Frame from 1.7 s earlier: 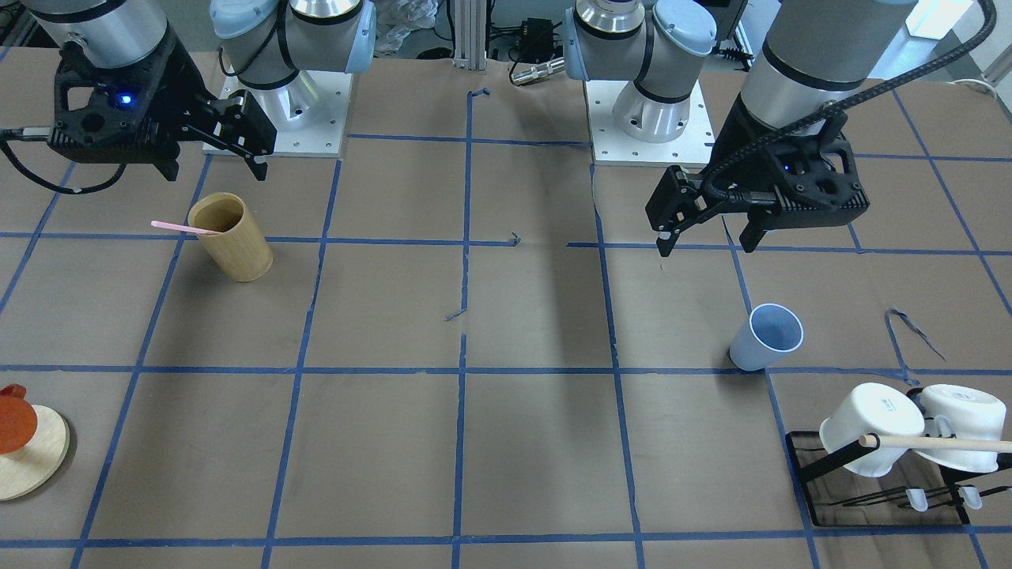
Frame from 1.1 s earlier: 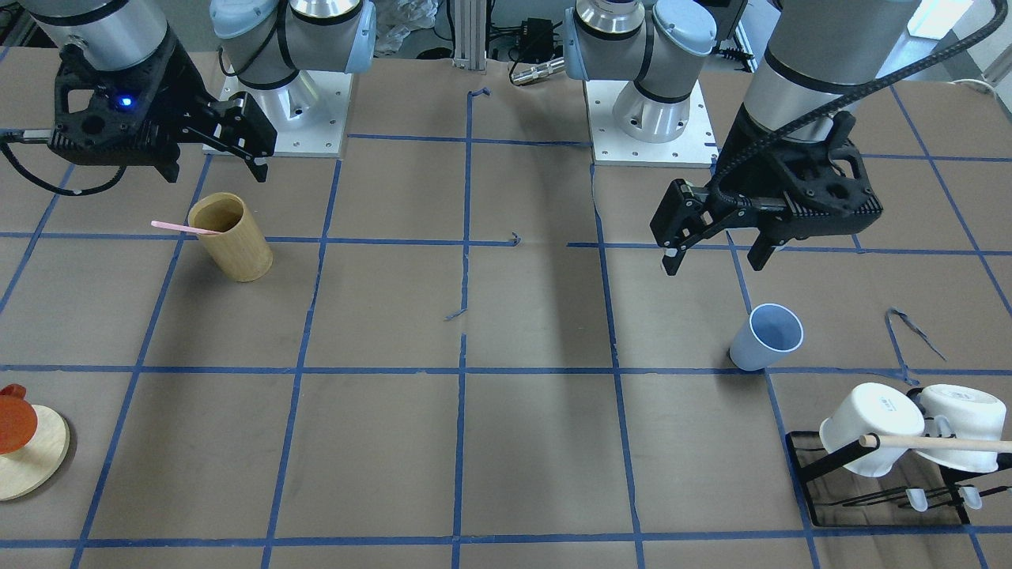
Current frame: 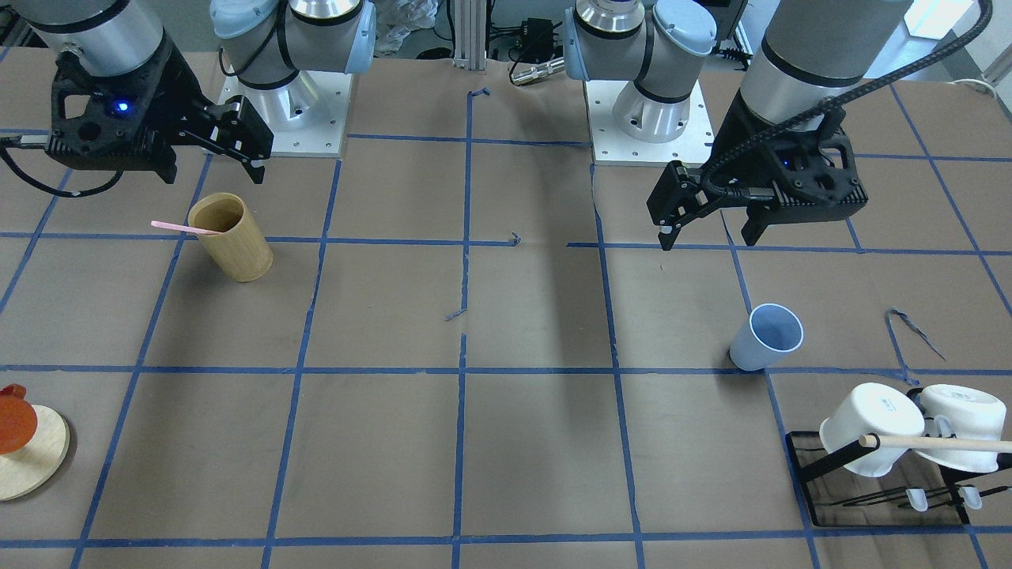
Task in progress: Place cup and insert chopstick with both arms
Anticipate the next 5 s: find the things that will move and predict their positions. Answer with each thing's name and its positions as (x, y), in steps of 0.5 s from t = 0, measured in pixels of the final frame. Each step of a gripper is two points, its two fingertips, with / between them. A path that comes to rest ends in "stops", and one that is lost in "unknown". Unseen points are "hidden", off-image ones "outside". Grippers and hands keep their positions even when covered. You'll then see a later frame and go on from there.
light blue cup: (765, 337) (765, 337) (765, 337) (765, 337) (765, 337) (755, 335) (740, 332) (632, 329) (544, 330) (505, 341) (466, 352)
robot's left gripper: (765, 243)/(688, 250) (858, 276)/(792, 281) (847, 305)/(788, 306) (846, 317)/(794, 316) (836, 321)/(786, 322) (801, 328)/(780, 327) (768, 329)/(765, 328) (656, 311)/(653, 311) (539, 326)/(536, 326) (496, 332)/(493, 332) (505, 330)/(472, 335)
robot's right gripper: (257, 177)/(177, 176) (229, 180)/(145, 173) (171, 193)/(88, 164) (128, 218)/(62, 185) (166, 240)/(107, 209) (195, 242)/(142, 210) (194, 235)/(148, 204) (184, 230)/(163, 216) (178, 232)/(165, 223) (165, 231)/(161, 227) (153, 208)/(148, 204)

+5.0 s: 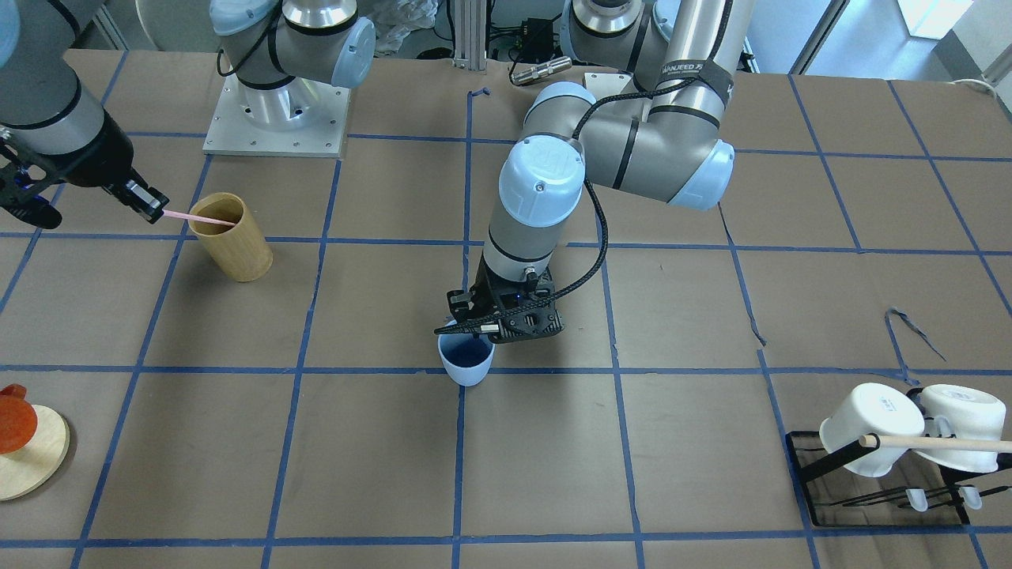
pink chopstick: (198, 218) (177, 196) (210, 221) (264, 251) (393, 271) (451, 302) (460, 325) (453, 332) (445, 333) (437, 335) (433, 335)
robot's left gripper: (505, 330)/(472, 335) (619, 319)/(550, 322) (728, 275)/(649, 273) (755, 254)/(675, 254) (755, 242)/(676, 243) (749, 238)/(671, 238) stops
robot's right gripper: (153, 208)/(148, 204) (121, 185)/(116, 181) (155, 212)/(149, 208) (293, 254)/(287, 251) (405, 244)/(398, 241) (451, 281)/(444, 279) (452, 286)/(445, 284) (465, 289)/(428, 276) (427, 293)/(349, 266) (308, 282)/(228, 256) (221, 242)/(135, 223)

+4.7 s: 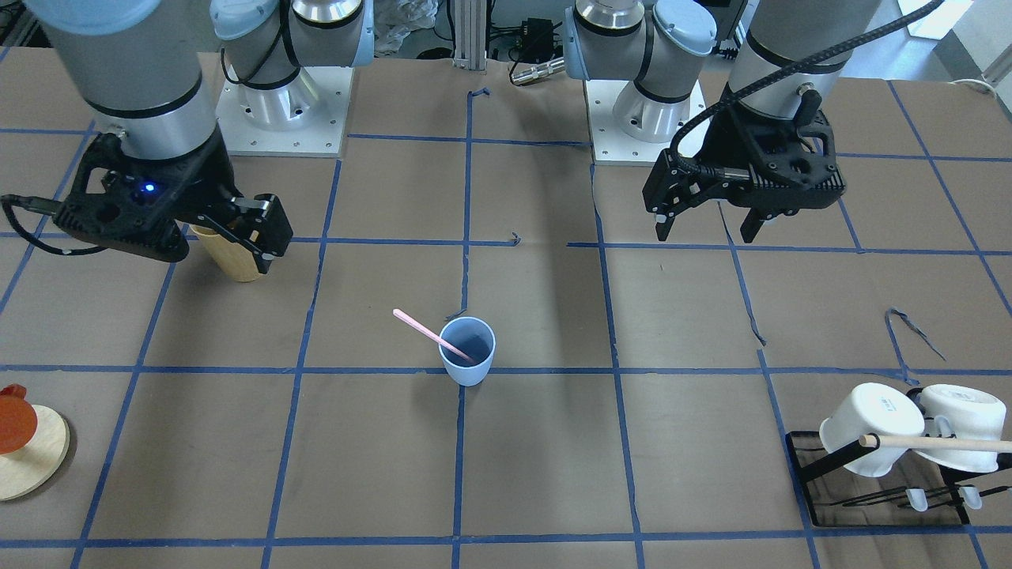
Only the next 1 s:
robot's right gripper: (266, 267)/(183, 246) (209, 220)/(124, 202) (229, 196)/(145, 185)

